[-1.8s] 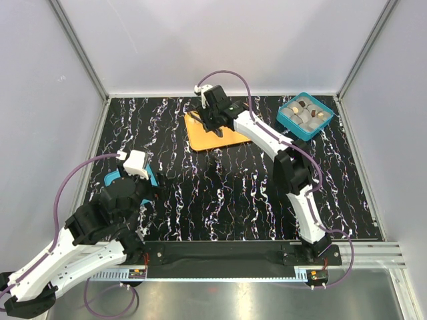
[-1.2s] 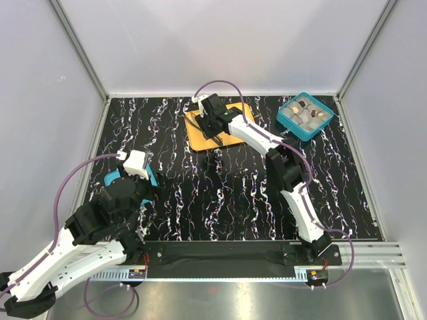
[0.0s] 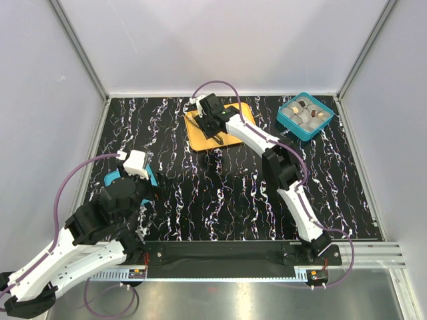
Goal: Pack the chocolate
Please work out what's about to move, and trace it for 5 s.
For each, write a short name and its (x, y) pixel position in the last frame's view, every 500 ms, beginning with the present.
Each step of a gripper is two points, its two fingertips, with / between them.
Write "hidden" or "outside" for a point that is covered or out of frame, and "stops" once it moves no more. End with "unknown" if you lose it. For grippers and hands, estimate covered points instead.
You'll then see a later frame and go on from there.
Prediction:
metal tongs: (205, 129) (206, 131) (214, 130) (249, 124) (292, 122) (308, 125) (308, 123) (298, 113) (257, 121) (238, 125) (239, 127)
white oval chocolate: (192, 119) (192, 119) (201, 117) (240, 109) hidden hidden hidden hidden (304, 119) stops
robot's left gripper: (148, 173)/(172, 178) (148, 173)/(172, 178) (148, 173)/(172, 178) (147, 173)/(172, 178) (147, 173)/(172, 178) (147, 173)/(172, 178) (148, 173)/(172, 178) (150, 173)/(175, 179) (161, 177)/(184, 186) stops
robot's right gripper: (206, 136)/(212, 132) (208, 139)/(213, 135) (217, 141)/(222, 137) (240, 134)/(246, 133) (297, 122)/(303, 123) (305, 130)/(311, 131) (302, 132)/(309, 134) (292, 122)/(300, 124) (238, 126)/(246, 123) (239, 130)/(247, 126) (239, 133)/(245, 130)

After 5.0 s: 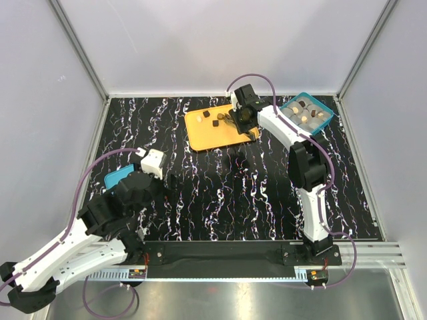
metal tongs: (239, 127) (249, 124) (279, 115) (311, 122) (317, 125) (316, 123) (308, 113) (262, 119) (245, 125) stops
dark oval chocolate: (225, 119) (237, 114) (271, 103) hidden hidden hidden (314, 123) stops
robot's right gripper: (240, 133)/(244, 130) (243, 126)/(248, 124) (280, 120)/(285, 120) (311, 130)/(317, 131) (314, 131)/(319, 133) (312, 130)/(320, 132) (306, 122)/(314, 124) (248, 125)/(256, 123) (243, 133)/(251, 130) stops

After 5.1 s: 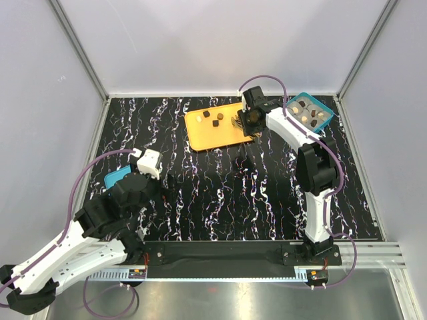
metal tongs: (245, 129) (251, 127) (298, 110) (298, 112) (296, 114) (295, 116) (296, 111) (265, 108) (219, 119) (211, 125) (210, 130)
robot's right gripper: (245, 135)/(252, 133) (251, 133)/(257, 131) (296, 117)/(302, 117) (295, 117)/(301, 118) (293, 123)/(299, 123) (291, 124)/(299, 125) (292, 119)/(300, 120) (264, 111)/(273, 111) (212, 123)/(220, 121) (210, 132)/(218, 129) (210, 136)/(217, 134)

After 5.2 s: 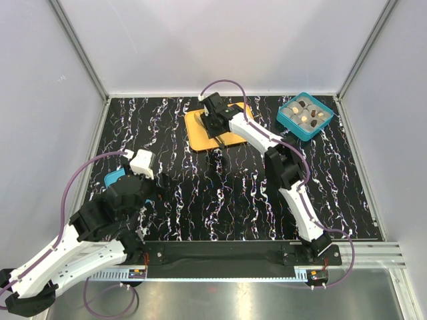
metal tongs: (209, 131) (213, 133) (217, 131) (269, 123) (298, 125) (308, 128) (307, 129) (306, 129) (306, 128) (307, 122) (280, 115)
white oval chocolate: (199, 119) (202, 122) (207, 121) (262, 110) hidden hidden hidden hidden hidden hidden hidden
robot's right gripper: (210, 137)/(216, 134) (215, 140)/(220, 138) (219, 140)/(224, 138) (268, 125)/(275, 125) (300, 132)/(306, 133) (304, 135)/(309, 136) (301, 134)/(306, 136) (298, 136)/(306, 138) (298, 135)/(306, 137) (299, 130)/(307, 133) (283, 118)/(291, 119)

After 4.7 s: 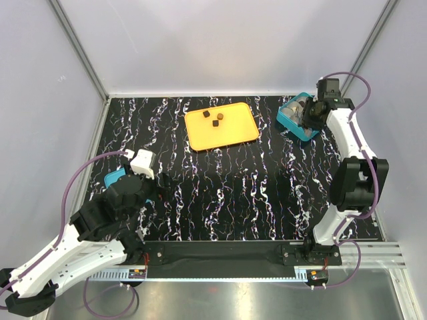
metal tongs: (308, 117) (256, 114) (237, 121) (228, 129) (225, 131) (243, 128) (276, 121) (313, 128) (321, 134) (318, 133) (317, 133)
robot's left gripper: (152, 174)/(176, 180) (151, 173)/(175, 179) (155, 171)/(179, 173) (155, 170)/(177, 170) (154, 172)/(176, 173) (154, 172)/(176, 173) (155, 173)/(176, 174) (158, 174)/(179, 176) (159, 175)/(180, 178) stops
robot's right gripper: (299, 125)/(307, 128) (253, 119)/(261, 119) (235, 127)/(243, 125) (228, 135)/(236, 132) (226, 134)/(234, 131) (225, 141)/(230, 139) (239, 131)/(244, 130) (311, 137)/(318, 138) (316, 143)/(322, 144) (312, 141)/(318, 142) (311, 140)/(317, 142)

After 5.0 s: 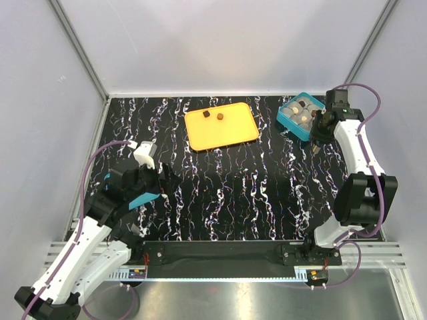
metal tongs: (317, 133) (316, 134) (314, 135) (314, 135) (314, 130) (289, 136) (263, 175) (259, 198) (253, 196) (247, 191) (246, 190)
robot's right gripper: (311, 140)/(317, 141) (310, 142)/(315, 144) (308, 142)/(315, 144) (308, 142)/(315, 144) (307, 142)/(315, 144) (278, 135)/(286, 136) (261, 184)/(270, 183) (257, 201)/(270, 201) (249, 194)/(263, 193) (245, 192)/(266, 191) (244, 172)/(267, 170)

